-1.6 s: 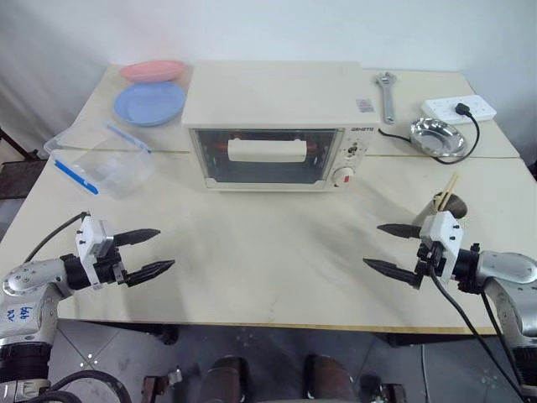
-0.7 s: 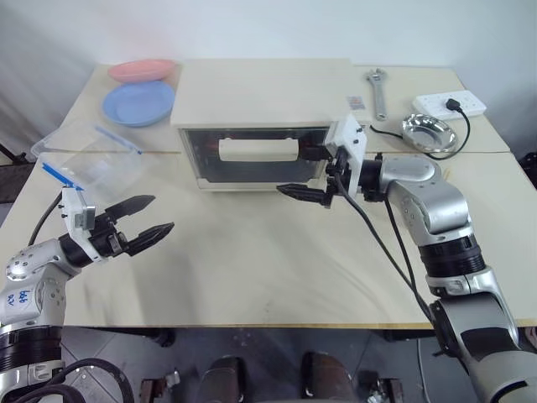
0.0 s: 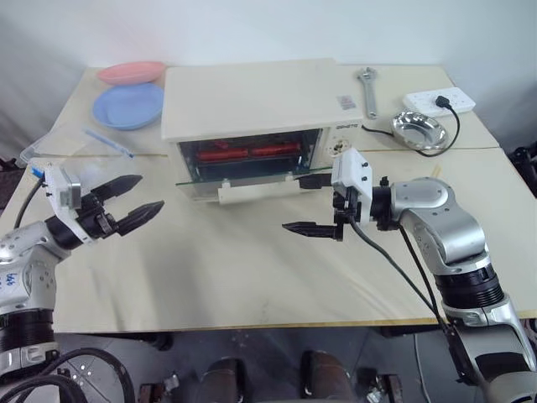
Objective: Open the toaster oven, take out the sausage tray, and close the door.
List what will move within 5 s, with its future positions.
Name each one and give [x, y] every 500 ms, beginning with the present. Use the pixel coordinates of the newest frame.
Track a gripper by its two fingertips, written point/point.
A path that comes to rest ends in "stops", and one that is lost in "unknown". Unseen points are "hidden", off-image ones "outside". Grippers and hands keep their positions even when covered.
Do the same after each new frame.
glass oven door with white handle: [254, 186] [256, 192] [258, 199] [262, 204] [268, 226] [267, 227] [265, 227] [265, 227] [263, 228] stops
ridged metal tray: [248, 141] [249, 141] [249, 141] [254, 139] [259, 139] [256, 139] [253, 139] [253, 139] [250, 140] [248, 143] [250, 155]
red sausage: [219, 141] [219, 141] [220, 141] [224, 139] [229, 138] [226, 138] [223, 139] [223, 139] [220, 140] [216, 143] [215, 153]
red sausage: [222, 154] [223, 154] [223, 154] [229, 153] [233, 152] [231, 151] [227, 151] [227, 151] [224, 152] [222, 158] [226, 172]
red sausage: [276, 149] [276, 149] [277, 149] [281, 149] [286, 148] [284, 147] [281, 147] [281, 147] [278, 147] [275, 151] [277, 166]
left gripper: [142, 176]/[164, 201] [173, 181]/[185, 196] [204, 186]/[206, 190] [215, 192]/[217, 196] [224, 214]/[226, 218] [222, 194]/[228, 201] [181, 164]/[207, 185] [157, 165]/[191, 184] [163, 163]/[196, 181] [183, 157]/[213, 177] [180, 153]/[209, 174]
right gripper: [286, 182]/[282, 225] [290, 191]/[281, 233] [294, 201]/[281, 242] [313, 222]/[304, 257] [335, 216]/[330, 252] [279, 186]/[269, 201] [268, 157]/[263, 170] [263, 155]/[261, 168] [257, 149]/[256, 158] [257, 156]/[256, 161] [267, 172]/[266, 177]

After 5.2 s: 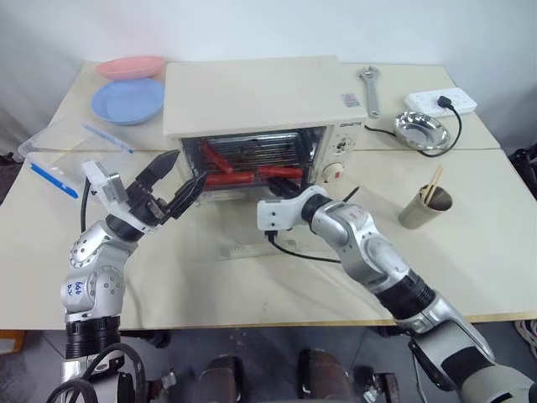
ridged metal tray: [252, 160] [258, 179] [263, 193] [255, 195] [246, 198] [248, 207] [252, 216] [253, 228] [253, 235] [244, 231] [206, 238]
red sausage: [216, 157] [221, 178] [222, 192] [212, 197] [202, 201] [203, 212] [207, 221] [211, 231] [210, 237] [199, 238] [164, 256]
red sausage: [228, 178] [235, 200] [240, 218] [235, 223] [229, 228] [227, 238] [229, 250] [230, 262] [228, 267] [223, 268] [200, 275]
red sausage: [279, 171] [291, 189] [300, 201] [296, 201] [291, 201] [290, 212] [291, 227] [288, 241] [285, 248] [279, 243] [247, 232]
left gripper: [179, 150]/[207, 173] [172, 154]/[199, 176] [163, 164]/[188, 181] [178, 187]/[191, 200] [193, 211]/[194, 218] [201, 222]/[199, 228] [202, 230]/[201, 236] [205, 239]/[204, 245] [204, 245]/[203, 251] [195, 249]/[194, 254] [162, 269]/[165, 273]
right gripper: [268, 178]/[268, 183] [276, 197]/[278, 203] [283, 210]/[286, 217] [279, 211]/[282, 218] [275, 212]/[277, 218] [274, 222]/[276, 228] [274, 237]/[277, 243] [270, 239]/[273, 261] [271, 232]/[273, 276] [306, 217]/[306, 253] [336, 242]/[336, 245]

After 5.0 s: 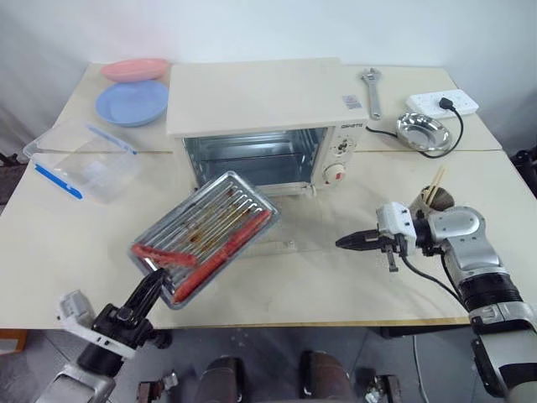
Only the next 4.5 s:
glass oven door with white handle: [264, 228] [262, 223] [259, 219] [255, 175] [247, 161] [244, 161] [244, 161] [244, 161] [244, 161] [240, 161]
ridged metal tray: [206, 238] [152, 263] [99, 288] [91, 299] [133, 282] [219, 251] [249, 245] [262, 245] [275, 245] [272, 247]
red sausage: [164, 256] [115, 292] [67, 328] [59, 339] [94, 309] [173, 259] [206, 244] [224, 239] [243, 234] [239, 237]
red sausage: [200, 275] [155, 300] [111, 325] [102, 337] [130, 322] [194, 285] [222, 271] [238, 265] [255, 259] [252, 263]
red sausage: [247, 232] [192, 247] [138, 262] [123, 269] [163, 259] [242, 241] [270, 243] [284, 250] [298, 257] [296, 257]
left gripper: [162, 269]/[165, 273] [118, 304]/[122, 307] [75, 339]/[79, 341] [65, 350]/[70, 352] [94, 322]/[98, 326] [166, 269]/[167, 274] [196, 249]/[196, 254] [213, 239]/[211, 245] [231, 228]/[227, 235] [183, 219]/[190, 238]
right gripper: [336, 242]/[336, 245] [322, 234]/[323, 238] [309, 227]/[310, 230] [300, 190]/[300, 194] [305, 177]/[305, 186] [337, 191]/[341, 225] [352, 196]/[355, 238] [361, 199]/[363, 242] [370, 202]/[370, 246] [359, 203]/[360, 245]

